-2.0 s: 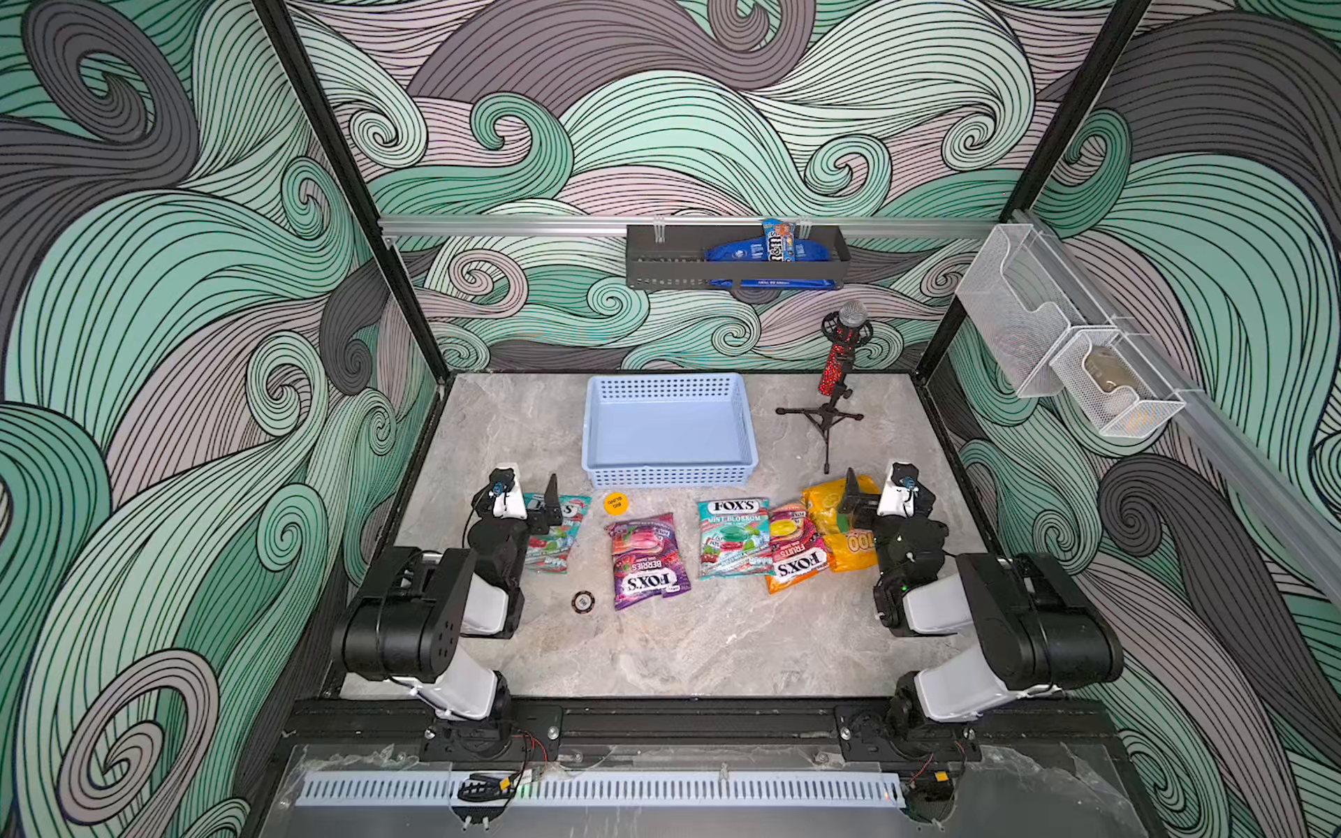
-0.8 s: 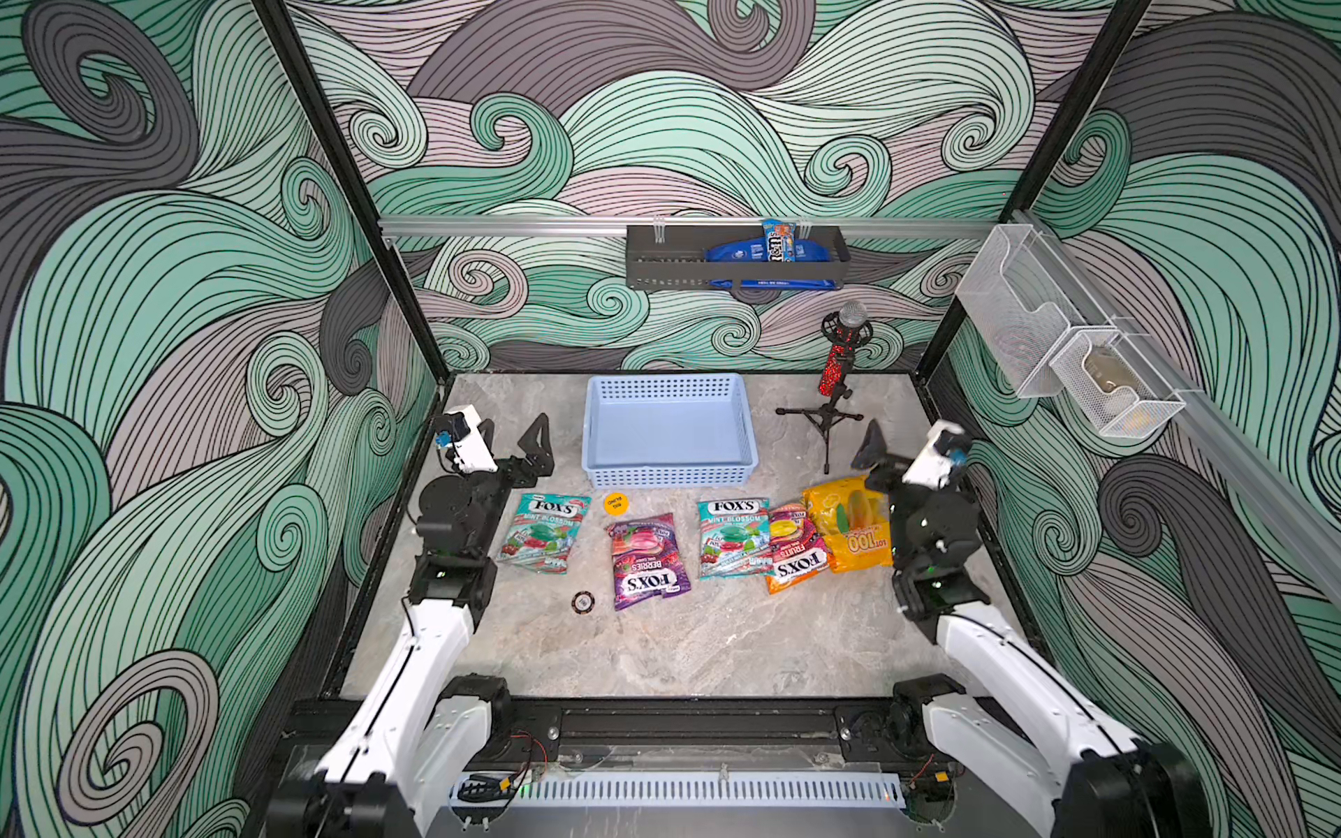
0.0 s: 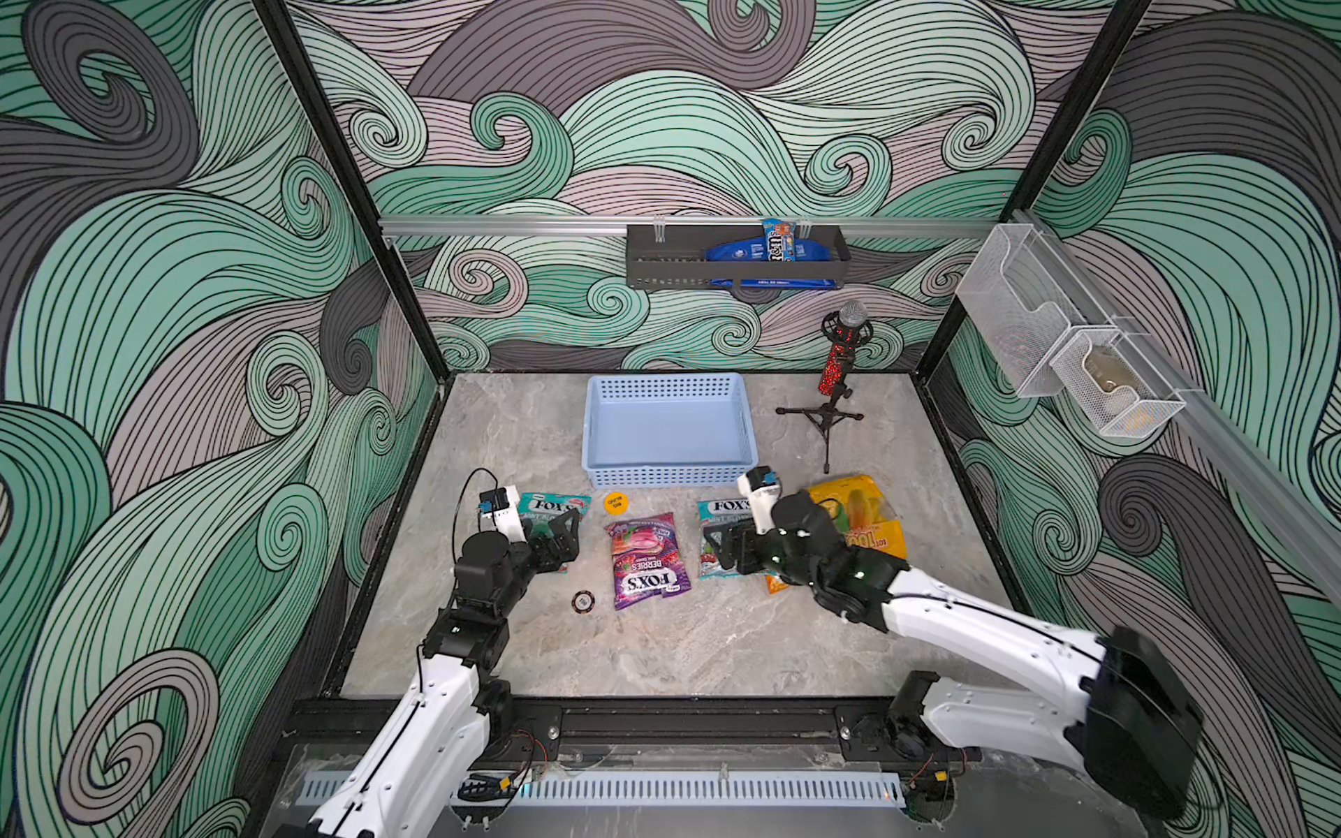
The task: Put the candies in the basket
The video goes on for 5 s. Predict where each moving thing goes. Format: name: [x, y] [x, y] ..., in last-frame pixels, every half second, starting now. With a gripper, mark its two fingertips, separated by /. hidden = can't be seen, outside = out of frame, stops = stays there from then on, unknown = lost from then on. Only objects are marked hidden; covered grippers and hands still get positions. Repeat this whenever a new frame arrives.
purple Fox's candy bag: [647, 559] [647, 559] [649, 554] [651, 547] [636, 489] [630, 414] [627, 435] stops
left gripper: [566, 511]/[578, 515] [528, 513]/[545, 520] [533, 516]/[550, 521] [537, 517]/[554, 520] [581, 511]/[594, 515] [578, 503]/[591, 507] [554, 510]/[568, 514] [566, 503]/[581, 507] [598, 491]/[607, 503] [559, 515]/[572, 523] [547, 526]/[561, 536]
right gripper: [702, 528]/[712, 553] [639, 559]/[647, 585] [641, 556]/[648, 574] [653, 550]/[658, 562] [650, 491]/[654, 499] [641, 419]/[643, 425] [633, 427]/[637, 436] [636, 436]/[645, 459] [705, 526]/[711, 559] [753, 517]/[757, 544] [747, 529]/[751, 550]

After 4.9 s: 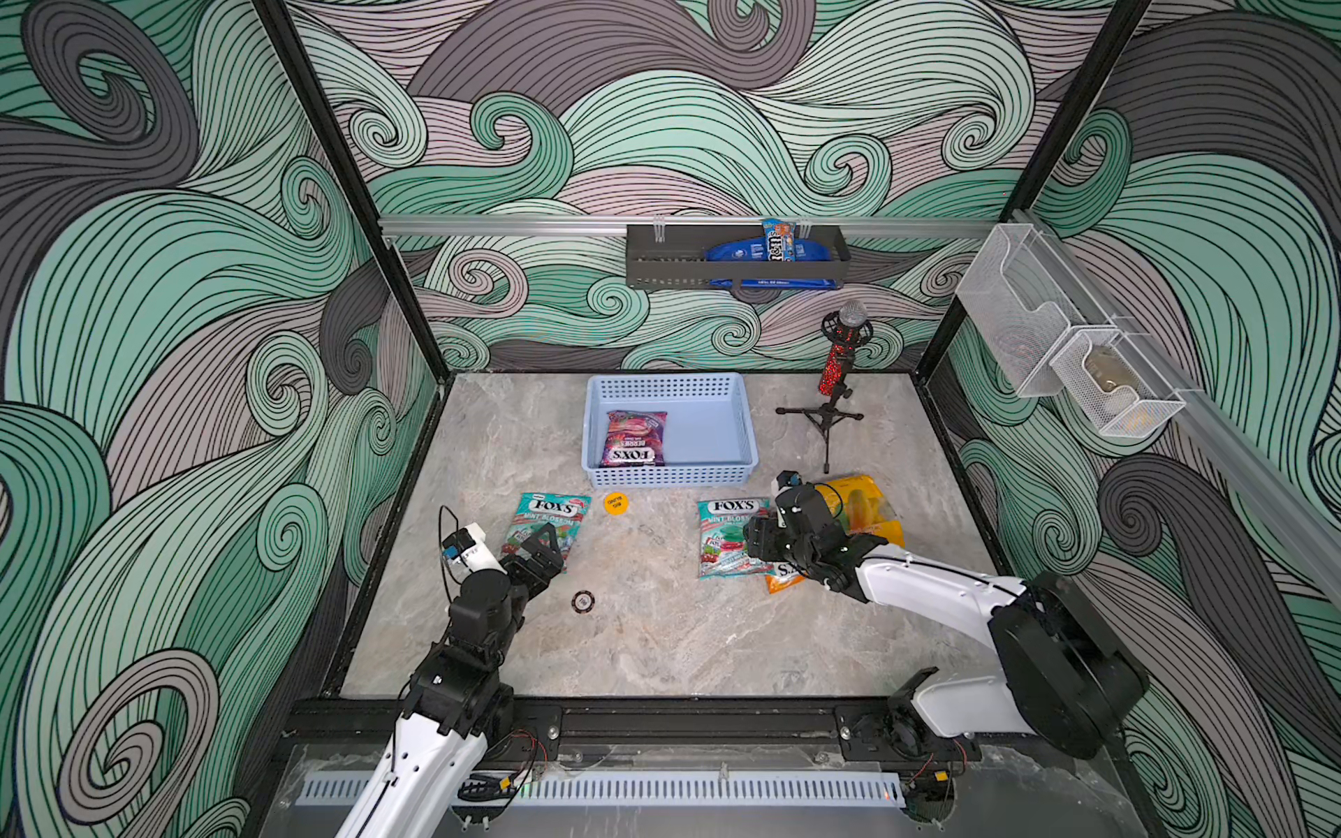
teal Fox's candy bag: [733, 536] [732, 533] [745, 500] [727, 426] [664, 411] [633, 416] [626, 428] [629, 436] [629, 436] [623, 437] [614, 438]
left gripper: [543, 524]/[557, 534] [576, 537]/[585, 547] [590, 527]/[601, 533] [576, 484]/[591, 488] stops
right gripper: [746, 528]/[750, 551] [754, 535]/[755, 546] [755, 504]/[757, 513] [733, 422]/[735, 430] [669, 396]/[671, 403] [636, 400]/[638, 407] [631, 414]/[634, 425] [638, 421]/[642, 438] [631, 421]/[637, 438] stops

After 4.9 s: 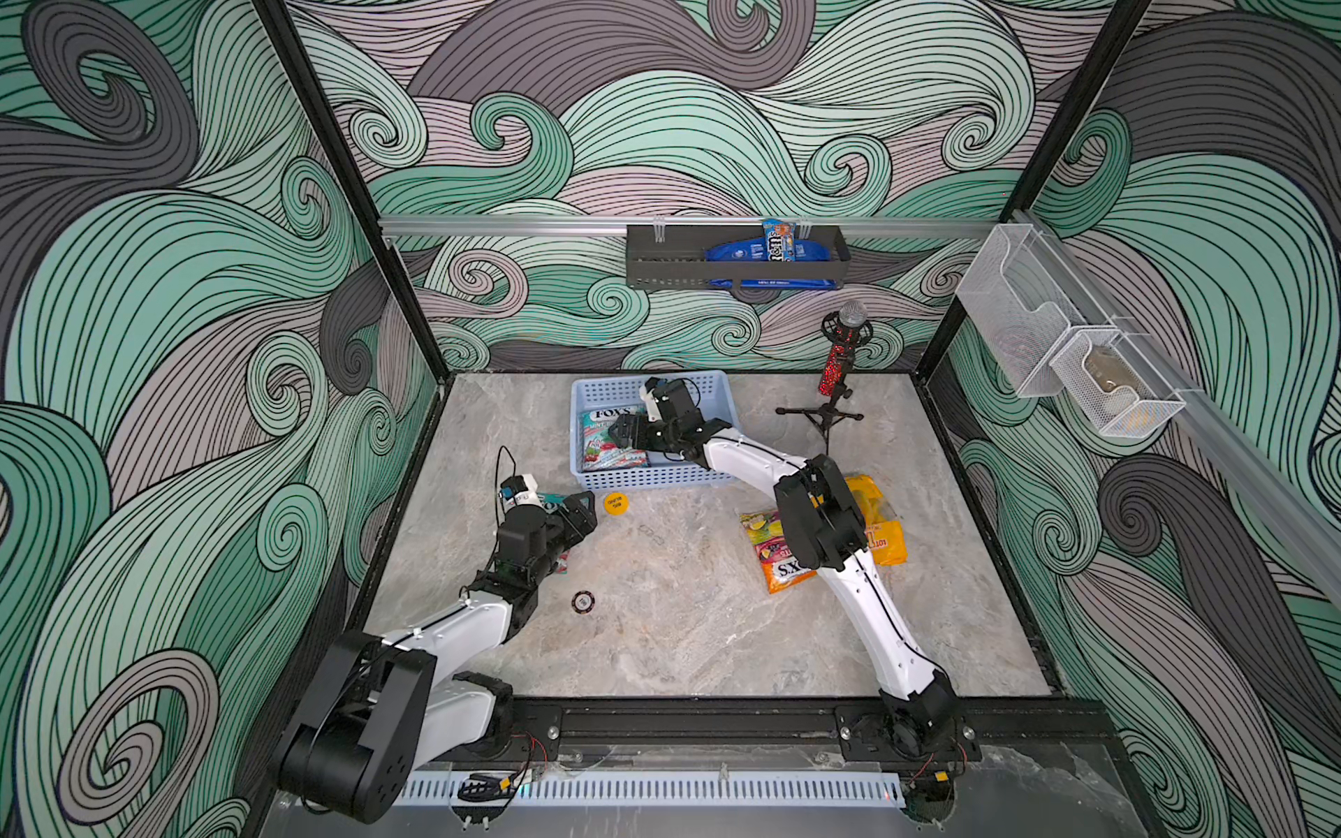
orange and pink Fox's candy bag: [788, 545] [788, 545] [788, 545] [788, 545] [750, 547] [744, 547] [741, 545] [742, 543] [719, 469] [695, 431] [677, 434]
left gripper: [580, 490]/[595, 494] [604, 492]/[616, 495] [733, 575]/[734, 585] [702, 550]/[708, 559] [632, 520]/[641, 528] [624, 523]/[633, 529] [615, 522]/[625, 530] [608, 520]/[618, 528] [587, 503]/[600, 510] stops
right gripper: [610, 427]/[618, 442] [677, 394]/[691, 424] [793, 518]/[797, 549] [772, 529]/[778, 554] [729, 539]/[734, 566] [737, 531]/[742, 557] [747, 539]/[750, 555] [756, 541]/[758, 549] [735, 464]/[737, 472] [708, 423]/[710, 432] [680, 423]/[682, 431]

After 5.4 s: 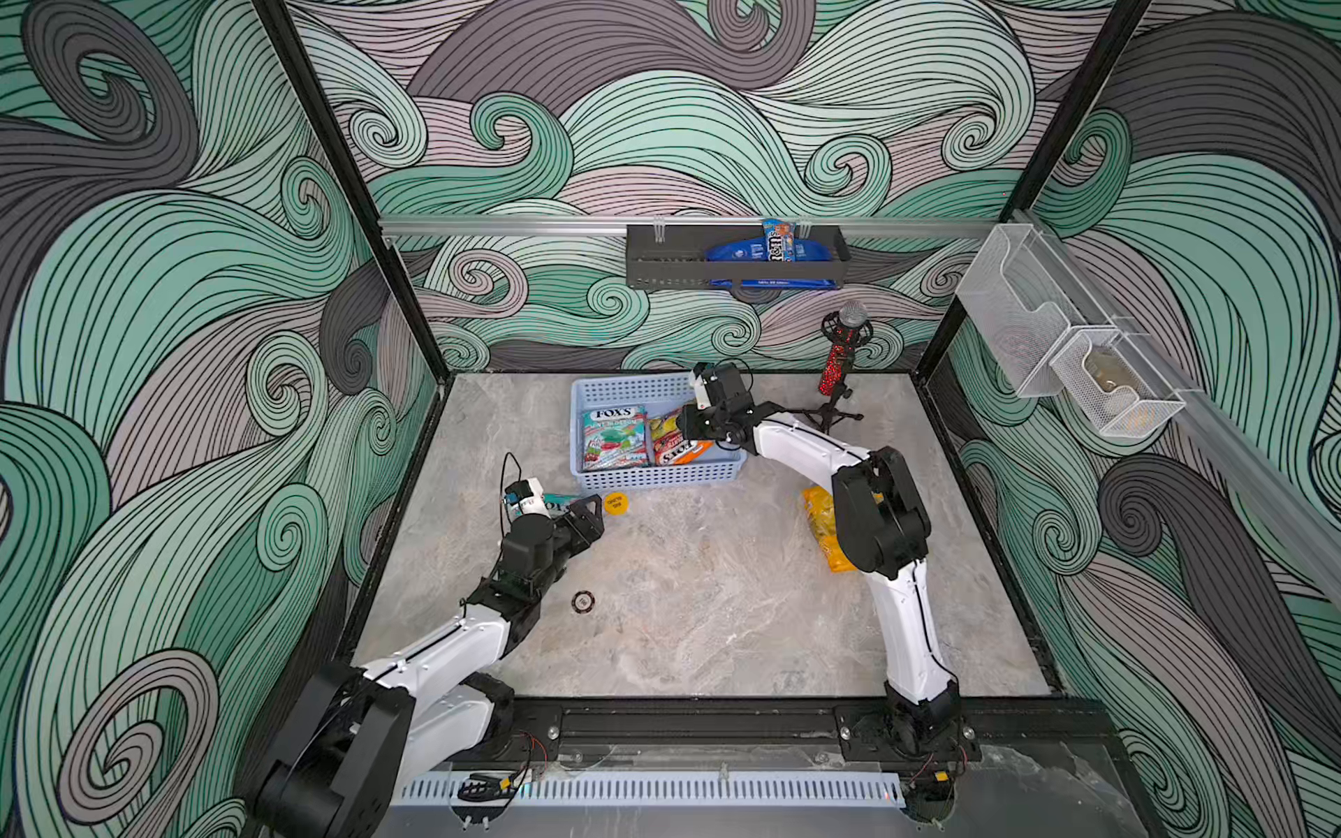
teal Fox's candy bag: [545, 532] [545, 532] [545, 532] [544, 532] [543, 532] [537, 532] [544, 526] [609, 495] [704, 436] [699, 428] [684, 437]
left gripper: [589, 494]/[601, 499] [587, 499]/[599, 503] [583, 494]/[596, 499] [558, 476]/[574, 484] [497, 487]/[521, 495] [459, 494]/[489, 503] [469, 494]/[498, 501] [512, 491]/[537, 496] [601, 486]/[620, 491] stops
right gripper: [677, 421]/[679, 429] [681, 417]/[685, 438] [673, 430]/[679, 452] [642, 429]/[652, 454] [591, 490]/[599, 512] [557, 533]/[561, 550] [561, 530]/[563, 540] [607, 495]/[609, 504] [703, 436]/[706, 444] [696, 415]/[700, 429] [674, 407]/[680, 427]

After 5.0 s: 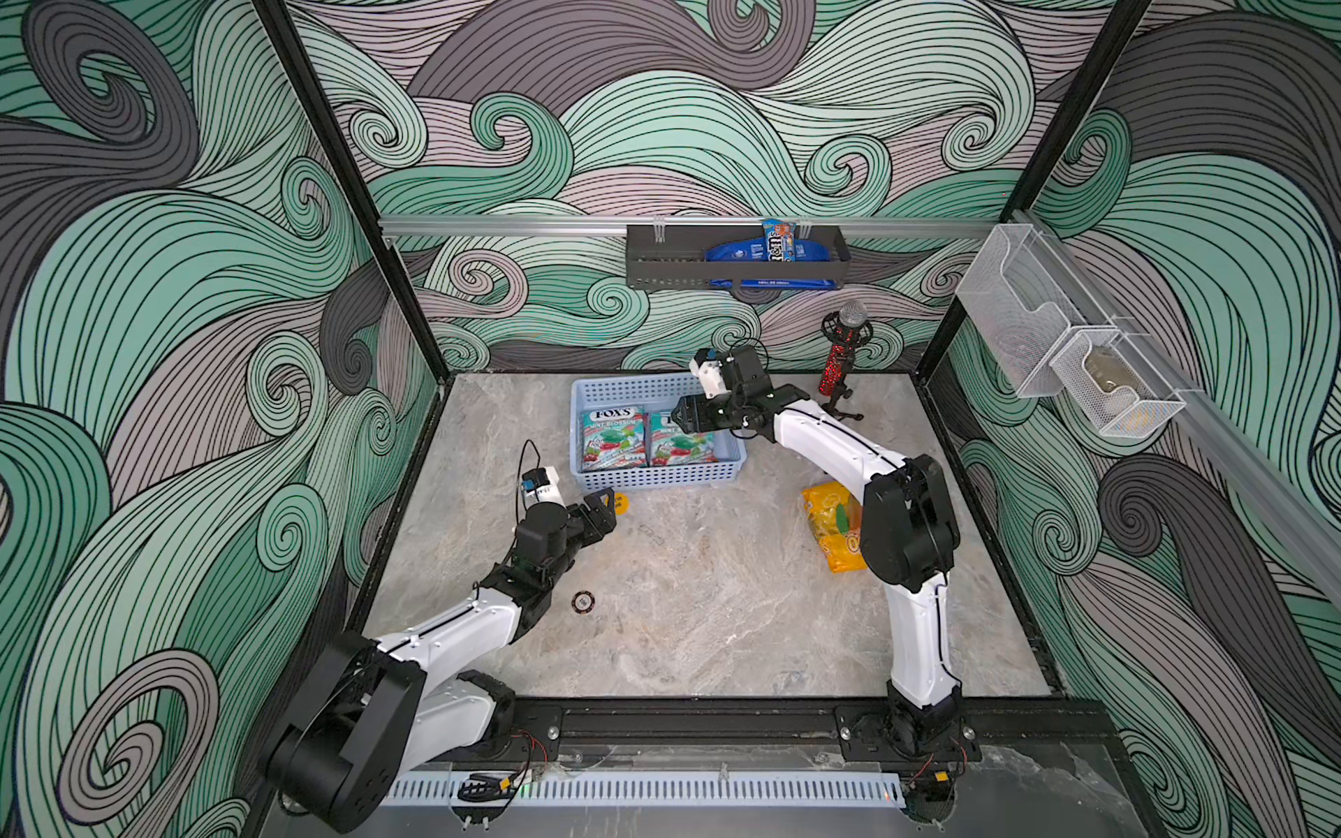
yellow candy bag: [855, 524] [855, 524] [855, 524] [851, 525] [834, 527] [819, 528] [817, 527] [814, 524] [820, 507] [784, 436] [674, 402]
left gripper: [601, 488]/[616, 490] [613, 490]/[627, 495] [650, 506]/[660, 512] [693, 526]/[701, 532] [689, 523]/[698, 529] [674, 511]/[683, 517] [618, 500]/[631, 513] [573, 499]/[590, 520] [571, 500]/[588, 521] [559, 501]/[576, 520] [558, 503]/[575, 520]
right gripper: [673, 406]/[679, 427] [704, 409]/[706, 434] [754, 443]/[755, 473] [801, 489]/[800, 523] [803, 482]/[797, 515] [826, 482]/[815, 511] [834, 511]/[823, 533] [837, 519]/[831, 533] [837, 502]/[833, 512] [787, 421]/[786, 429] [678, 385]/[679, 393]

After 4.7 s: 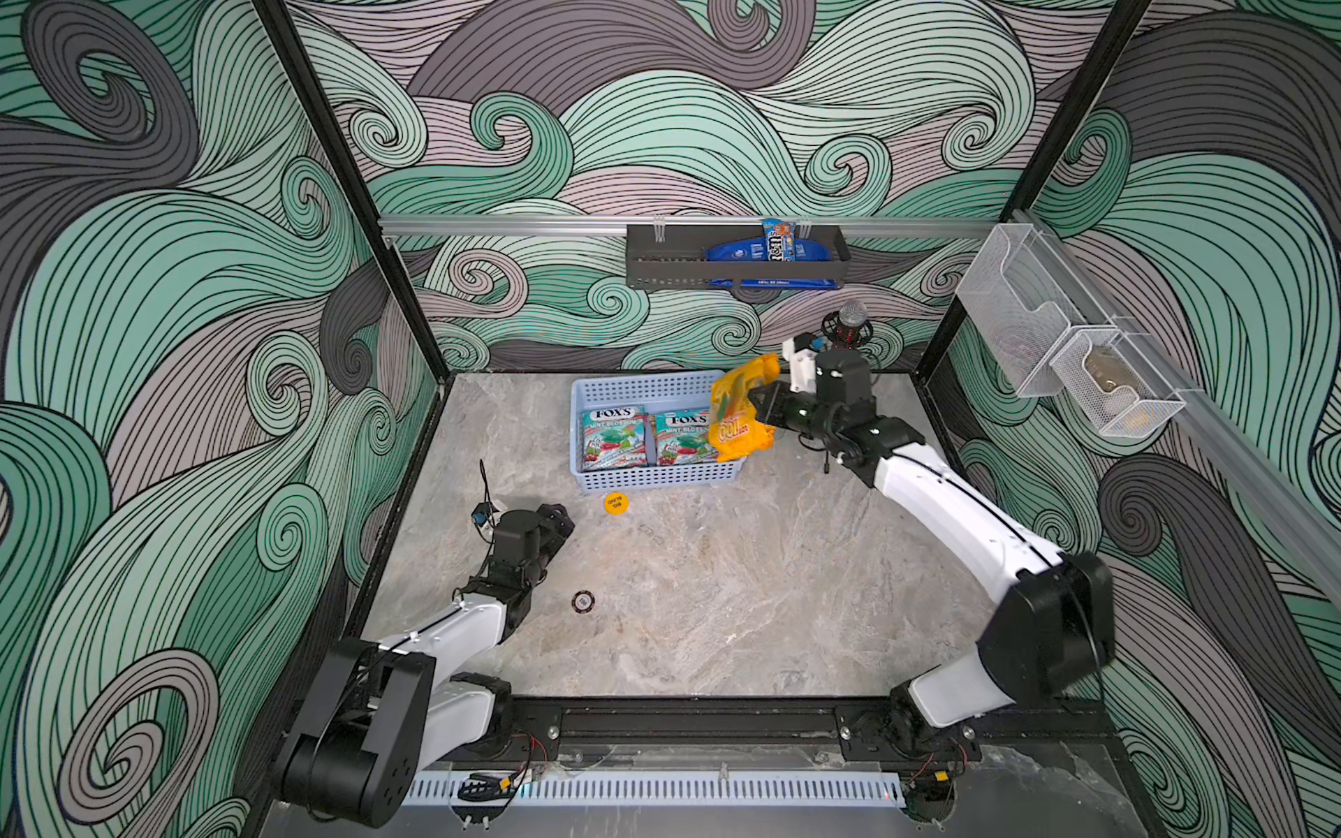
yellow candy bag: [744, 409] [639, 398] [609, 420] [618, 425] [620, 427] [625, 427] [627, 427] [621, 426] stops
right gripper: [750, 392]/[750, 400] [641, 381]/[643, 390] [610, 404]/[612, 413] [624, 410]/[629, 422] [623, 377]/[630, 395] [616, 399]/[616, 416] [634, 386]/[639, 405] [620, 401]/[624, 418] [601, 403]/[606, 415] [602, 410]/[609, 424] [616, 425]/[622, 442]

